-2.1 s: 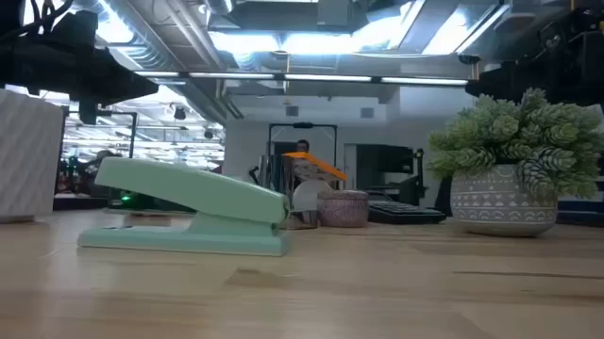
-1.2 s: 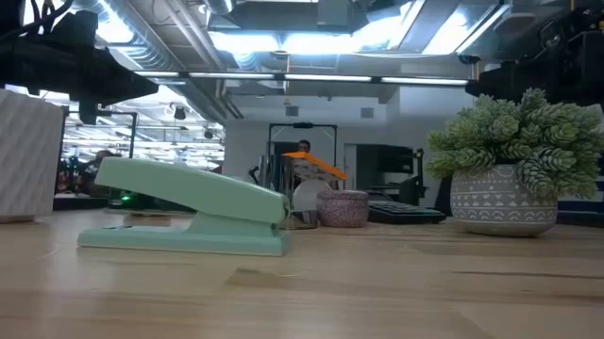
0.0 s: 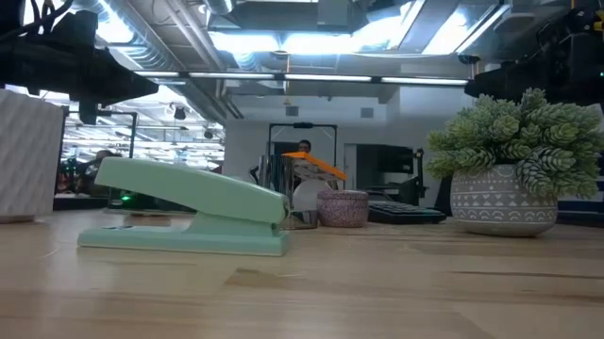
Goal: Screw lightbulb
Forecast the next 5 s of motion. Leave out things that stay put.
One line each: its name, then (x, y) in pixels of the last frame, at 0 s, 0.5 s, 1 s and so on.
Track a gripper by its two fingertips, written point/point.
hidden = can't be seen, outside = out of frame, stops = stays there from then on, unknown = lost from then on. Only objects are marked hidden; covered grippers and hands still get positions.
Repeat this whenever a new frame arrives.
white light bulb: (320, 201) (320, 201) (320, 201) (320, 201) (320, 201) (320, 201) (320, 201) (327, 201) (336, 201) stops
orange plastic tool: (315, 165) (315, 165) (315, 165) (315, 165) (315, 165) (315, 165) (315, 165) (309, 180) (302, 200) stops
robot's right gripper: (475, 81)/(466, 91) outside/(486, 19) outside/(489, 17) outside (349, 58)/(345, 62) (345, 121)/(327, 124) (320, 162)/(312, 148) (315, 183)/(310, 169) (308, 166)/(308, 165) (304, 120)/(304, 118) (342, 97)/(342, 97)

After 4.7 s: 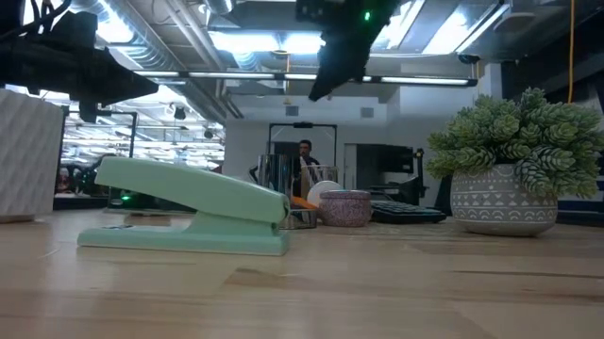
white light bulb: (332, 201) (332, 201) (332, 201) (332, 201) (332, 201) (332, 200) (331, 200) (325, 195) (313, 174) (303, 111) (300, 43)
robot's right gripper: (314, 97)/(315, 97) (353, 125)/(353, 125) (356, 173)/(356, 173) (348, 171)/(356, 173) (344, 183)/(356, 184) (339, 203)/(353, 202) (338, 220)/(350, 219) (338, 218)/(346, 217) (326, 198)/(334, 198) (305, 142)/(311, 144) (324, 35)/(327, 43)

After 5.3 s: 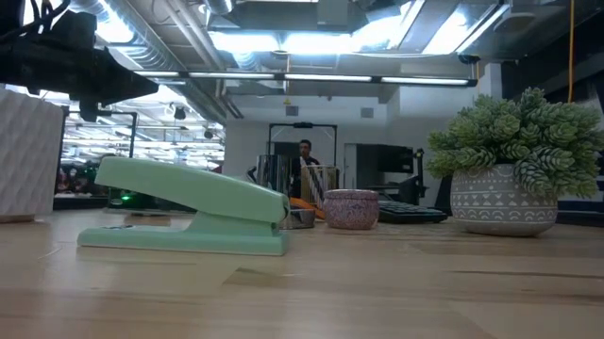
white light bulb: hidden hidden (293, 63) (277, 92) (276, 115) (276, 122) stops
orange plastic tool: (305, 206) (305, 206) (305, 206) (305, 206) (305, 206) (308, 209) (311, 218) stops
robot's left gripper: (157, 87)/(157, 87) (158, 82)/(158, 82) (163, 58)/(163, 58) (189, 48)/(189, 48) (247, 56)/(247, 56) (270, 72)/(270, 72) (260, 75)/(260, 75) (248, 91)/(248, 91) (249, 90)/(249, 90) (246, 96)/(246, 96) (248, 100)/(248, 100)
robot's right gripper: outside (335, 5)/(334, 23) (275, 76)/(278, 88) (266, 112)/(270, 122) (269, 143)/(272, 150) (270, 148)/(273, 154) stops

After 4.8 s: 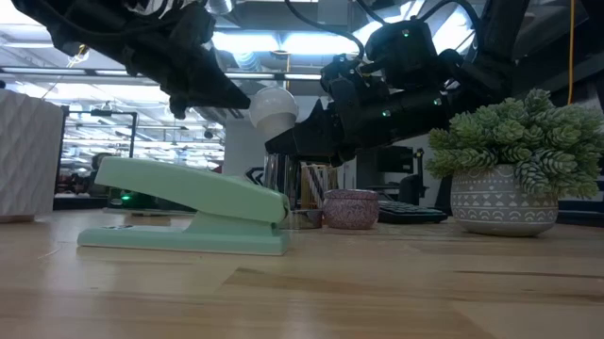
robot's left gripper: (248, 102)/(248, 102) (253, 94)/(253, 94) (264, 91)/(264, 91) (262, 92)/(262, 92) (261, 95)/(261, 95) (266, 86)/(266, 86) (272, 76)/(272, 76) (277, 95)/(277, 95) (276, 96)/(276, 96) (274, 100)/(274, 100) (274, 102)/(274, 102)

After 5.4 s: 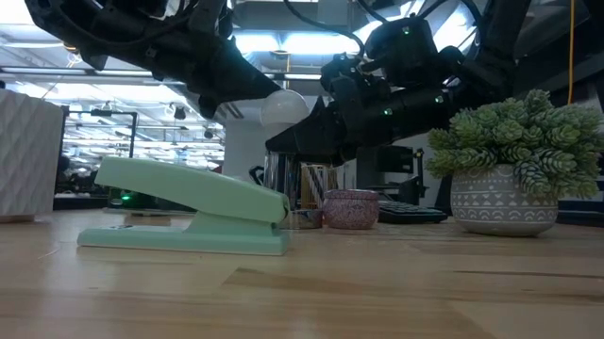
robot's right gripper: (271, 150)/(276, 157) (288, 149)/(291, 156) (311, 148)/(311, 155) (316, 102)/(316, 113) (315, 106)/(315, 106) (313, 106)/(314, 107) (303, 97)/(303, 97) (299, 102)/(299, 103) (300, 108)/(300, 108) stops

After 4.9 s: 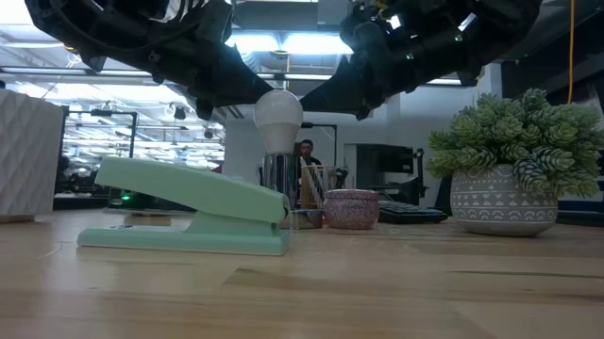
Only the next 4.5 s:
robot's left gripper: (274, 101)/(274, 101) (274, 101)/(274, 101) (274, 101)/(274, 101) (274, 100)/(274, 100) (274, 100)/(274, 100) (274, 100)/(274, 100) (275, 97)/(275, 97) (273, 72)/(273, 72) (260, 73)/(260, 73) (255, 90)/(255, 90)
robot's right gripper: (300, 107)/(300, 107) (303, 114)/(303, 114) (302, 85)/(302, 85) (294, 62)/(294, 63) (288, 72)/(288, 72) (286, 87)/(286, 87) (285, 90)/(285, 90) stops

